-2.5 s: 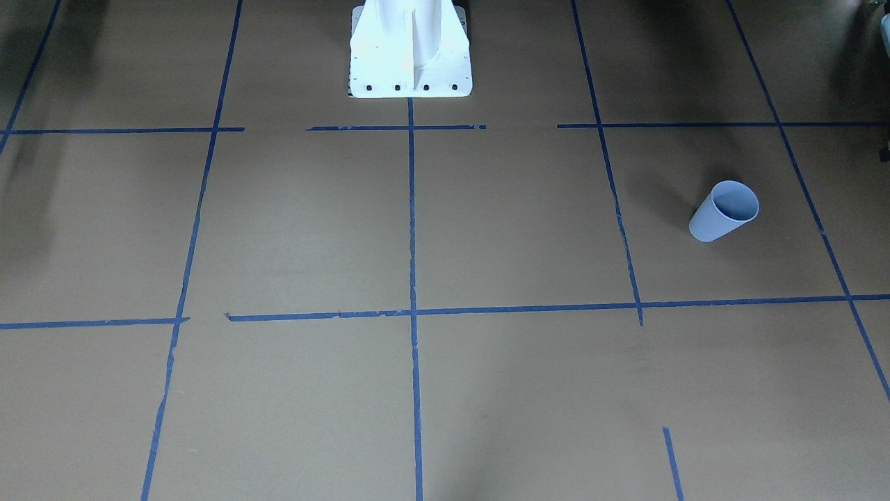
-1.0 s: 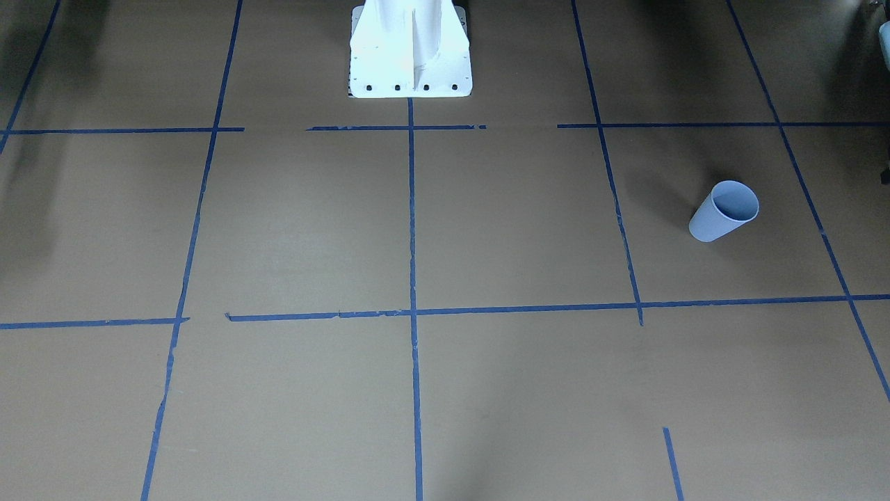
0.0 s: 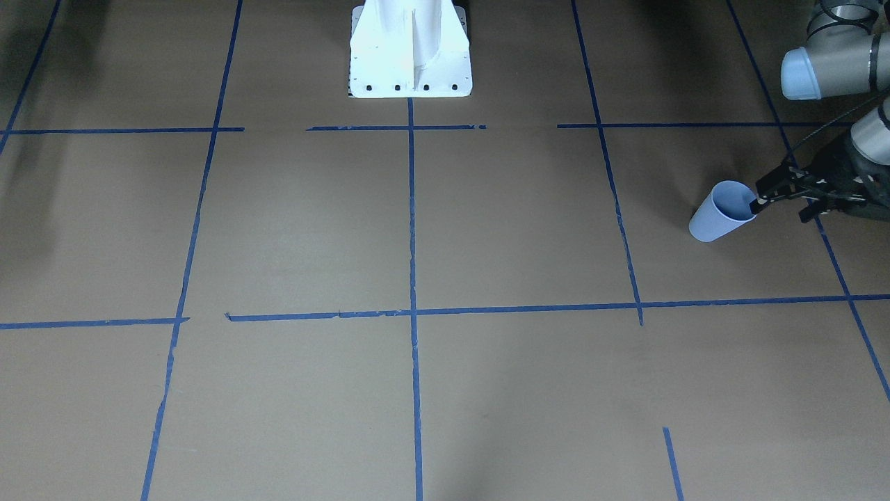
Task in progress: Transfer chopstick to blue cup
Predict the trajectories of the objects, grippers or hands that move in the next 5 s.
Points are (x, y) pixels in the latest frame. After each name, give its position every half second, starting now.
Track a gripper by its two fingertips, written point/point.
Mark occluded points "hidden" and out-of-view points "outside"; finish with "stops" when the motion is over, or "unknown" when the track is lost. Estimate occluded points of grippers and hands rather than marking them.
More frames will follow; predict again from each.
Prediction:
blue cup: (723, 212) (721, 212) (720, 213) (665, 215) (562, 218) (459, 222) (431, 222) (425, 221) stops
robot's left gripper: (803, 219)/(755, 211) (777, 212)/(733, 205) (758, 214)/(731, 210) (728, 221)/(725, 221) (626, 238)/(623, 238) (479, 222)/(477, 222) (440, 220)/(438, 220) (442, 218)/(431, 217) (518, 214)/(465, 207) (719, 246)/(661, 230) (831, 228)/(774, 219)

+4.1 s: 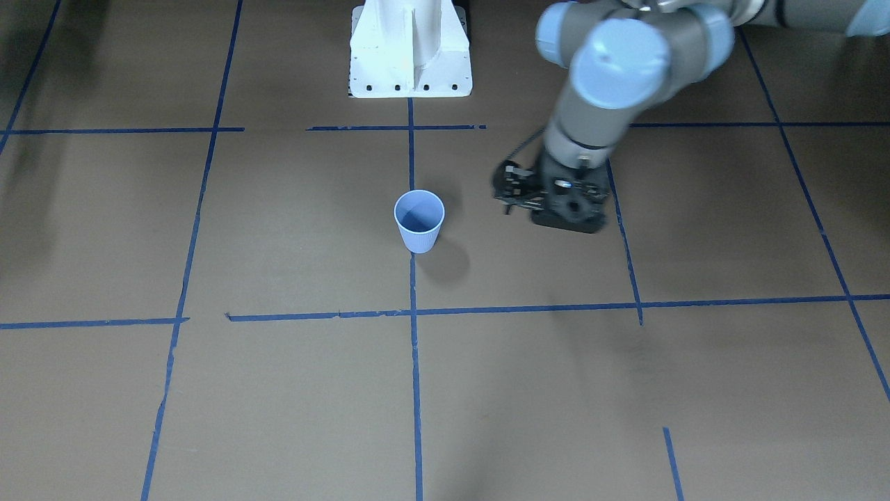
robot's left gripper: (555, 218)/(501, 210) (762, 246)/(703, 231) (847, 223)/(790, 217) (881, 201)/(827, 201) (889, 194)/(837, 195) outside/(857, 178) outside/(865, 172) outside/(881, 169) stops

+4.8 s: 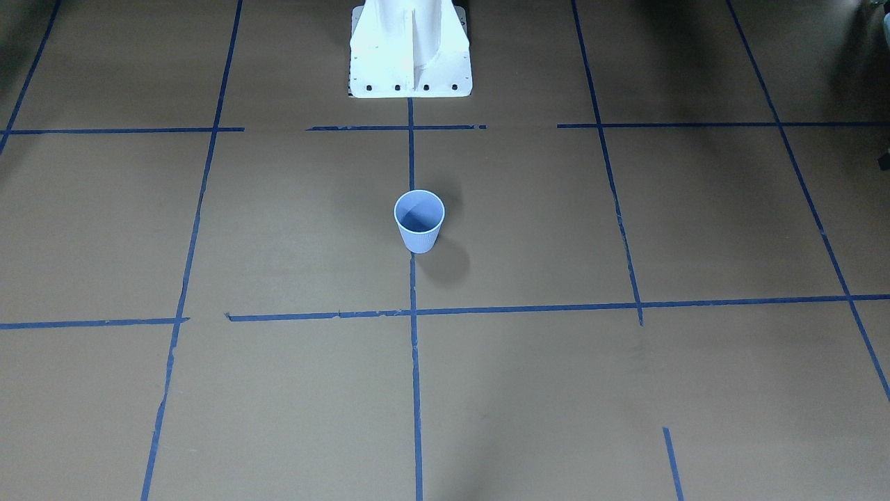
pink chopstick: hidden hidden hidden hidden hidden hidden hidden (198, 198) (307, 189) (379, 197) (388, 200)
robot's right gripper: outside outside outside outside outside outside (62, 247)/(57, 247) (211, 219)/(206, 219) (331, 199)/(326, 198) (380, 212)/(375, 211) (398, 213)/(393, 212)

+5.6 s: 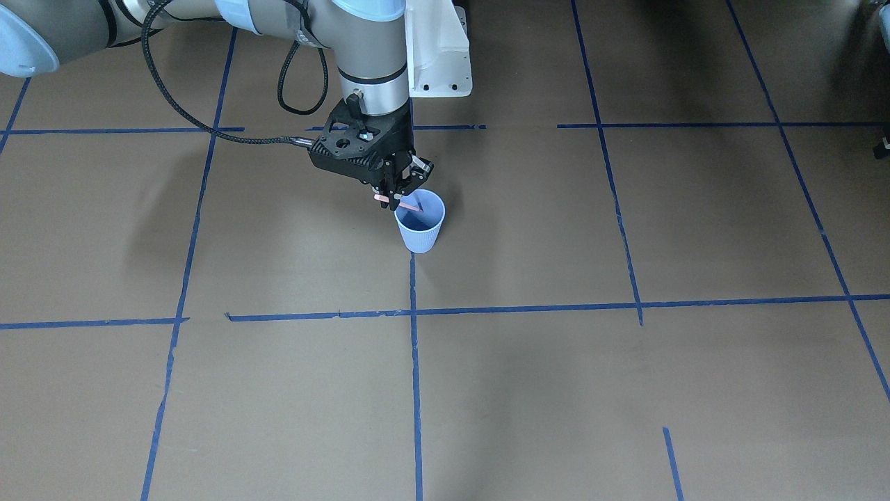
pink chopstick: (399, 205) (401, 213) (403, 221) stops
robot's left gripper: outside/(881, 154) outside/(881, 154) outside/(881, 154) outside/(881, 152) outside/(881, 139) stops
robot's right gripper: (403, 214)/(399, 213) (417, 215)/(388, 208) (403, 218)/(347, 210) (281, 257)/(222, 256) (113, 283)/(49, 295) outside outside outside outside outside outside

